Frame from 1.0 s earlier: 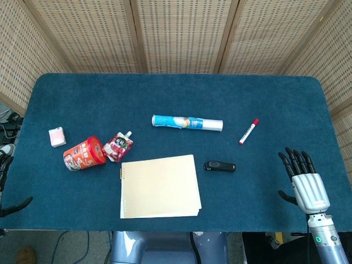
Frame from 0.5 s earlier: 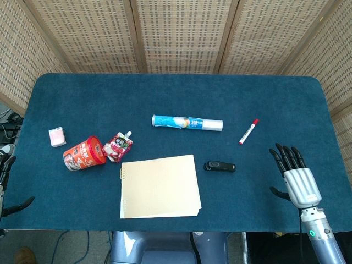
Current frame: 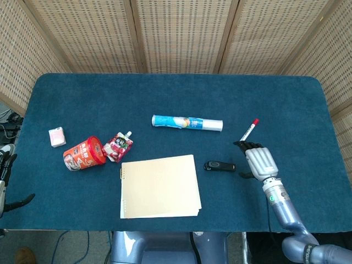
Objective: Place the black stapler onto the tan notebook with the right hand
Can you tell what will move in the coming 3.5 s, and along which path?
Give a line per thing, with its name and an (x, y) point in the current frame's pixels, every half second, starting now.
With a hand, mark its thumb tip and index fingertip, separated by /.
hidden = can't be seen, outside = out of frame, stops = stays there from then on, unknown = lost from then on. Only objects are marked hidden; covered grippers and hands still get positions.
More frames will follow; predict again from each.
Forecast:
black stapler: (220, 166) (220, 166) (220, 166) (216, 164) (194, 159) (167, 173) (162, 184) (161, 186)
right robot hand: (240, 174)/(234, 143) (221, 174)/(216, 154) (217, 172)/(212, 161) (213, 170)/(208, 159) (192, 164)/(185, 155) (163, 178)/(153, 171) (155, 191)/(141, 175) (173, 179)/(158, 161)

